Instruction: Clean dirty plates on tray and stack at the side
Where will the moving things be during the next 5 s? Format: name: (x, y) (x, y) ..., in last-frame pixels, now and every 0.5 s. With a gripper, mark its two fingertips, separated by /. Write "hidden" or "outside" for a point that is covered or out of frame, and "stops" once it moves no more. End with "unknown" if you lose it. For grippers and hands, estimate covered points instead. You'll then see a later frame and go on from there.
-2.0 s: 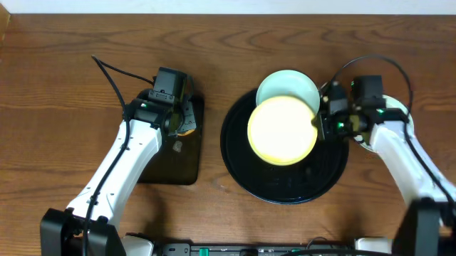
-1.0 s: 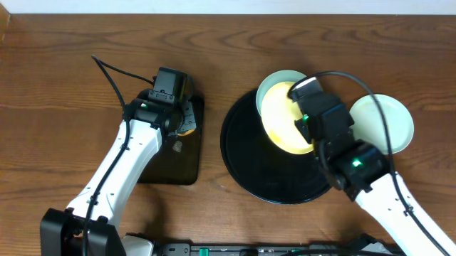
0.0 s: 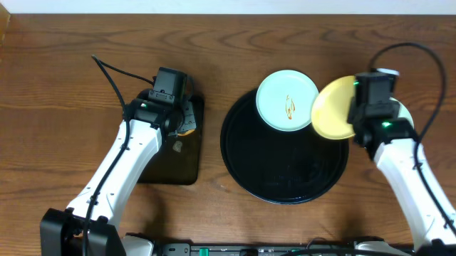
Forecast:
yellow plate: (341, 107) (377, 118) (382, 123) stops
mint green plate: (288, 100) (288, 100) (288, 100) (287, 101) (279, 116) (272, 137) (264, 144) stops
green and orange sponge: (185, 121) (185, 121) (185, 121) (185, 121) (185, 120) (196, 114) (248, 126) (276, 143) (263, 143) (230, 127) (204, 121)
robot's left gripper: (179, 119)/(180, 119) (179, 119)/(181, 119) (179, 119)/(180, 119) (179, 119)/(181, 119) (179, 119)/(181, 119) (193, 112)/(194, 112) (246, 126)/(247, 126) (278, 144)/(279, 144) (261, 147)/(262, 147) (229, 129)/(231, 129) (190, 119)/(191, 119)
robot's right gripper: (375, 105)/(375, 105) (407, 123)/(416, 130) (345, 105)/(359, 109) (307, 108)/(320, 110) (306, 110)/(306, 110) (299, 136)/(299, 136) (293, 141)/(293, 141) stops

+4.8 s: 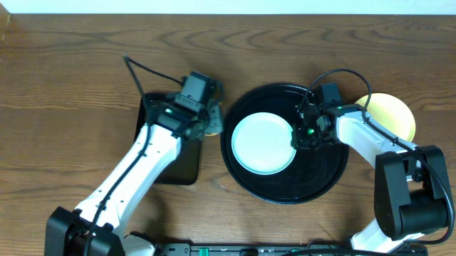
mint green plate: (264, 143) (264, 143) (256, 143) (265, 124) (285, 108) (289, 112) (295, 109) (305, 107) (329, 108) (364, 110) (377, 119)
green and orange sponge: (212, 119) (195, 122) (193, 125) stops
robot's left gripper: (206, 119)/(207, 119) (187, 121)/(188, 121) stops
robot's right gripper: (292, 144)/(295, 144) (289, 139)/(293, 139) (284, 143)/(284, 143) (289, 116)/(289, 116) (322, 97)/(322, 97) (321, 98)/(321, 98) (321, 96)/(321, 96) (325, 95)/(325, 95) (362, 106)/(362, 106) (403, 124)/(403, 124) (402, 120)/(417, 132)

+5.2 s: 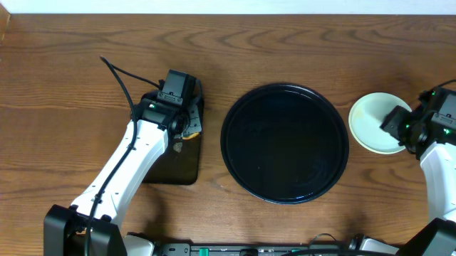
green and orange sponge: (190, 124) (181, 132) (181, 132) (181, 132) (181, 132) (181, 132) (181, 132) (181, 132) hidden hidden hidden
robot's left gripper: (183, 123)/(184, 122) (176, 131)/(178, 131) (170, 127)/(191, 131) (178, 110)/(194, 111) (188, 109)/(190, 109) (198, 95)/(199, 95) (195, 103)/(196, 103) (191, 136)/(195, 136) (195, 141)/(201, 140) (196, 150)/(202, 149) (205, 148)/(208, 148)
robot's right gripper: (385, 118)/(401, 129) (358, 118)/(374, 124) (343, 118)/(360, 122) (342, 119)/(359, 123) (342, 121)/(358, 125) (342, 122)/(358, 126) (342, 122)/(358, 126) (342, 126)/(357, 130) stops

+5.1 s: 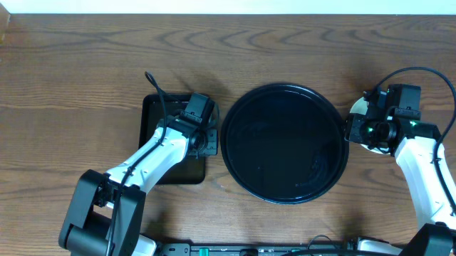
robot's left gripper: (205, 146)/(206, 146) (210, 131)/(211, 131) (210, 129)/(211, 129) (209, 142)/(210, 142) (205, 133)/(207, 133) (201, 131)/(209, 132) (169, 115)/(189, 115) (128, 155)/(156, 147) (117, 164)/(151, 156) stops
robot's right gripper: (342, 127)/(357, 130) (342, 127)/(357, 130) (342, 127)/(357, 130) (342, 127)/(357, 130) (342, 127)/(357, 130) (342, 127)/(357, 130) (331, 117)/(351, 120) (334, 130)/(371, 133) (347, 151)/(389, 152) (345, 162)/(386, 164) (343, 148)/(387, 144)

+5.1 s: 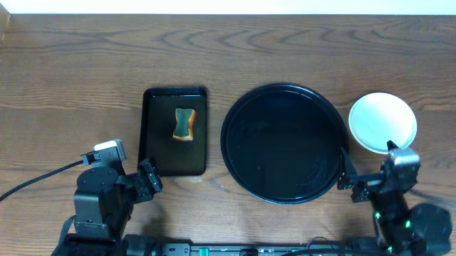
robot's left gripper: (118, 166)/(151, 158) (117, 166)/(151, 158) (117, 166)/(151, 158) (117, 166)/(152, 158) (117, 166)/(152, 158) (114, 166)/(147, 157) (117, 150)/(147, 142) (120, 148)/(151, 143) stops
robot's right gripper: (342, 149)/(386, 144) (336, 142)/(381, 134) (324, 150)/(364, 142) stops

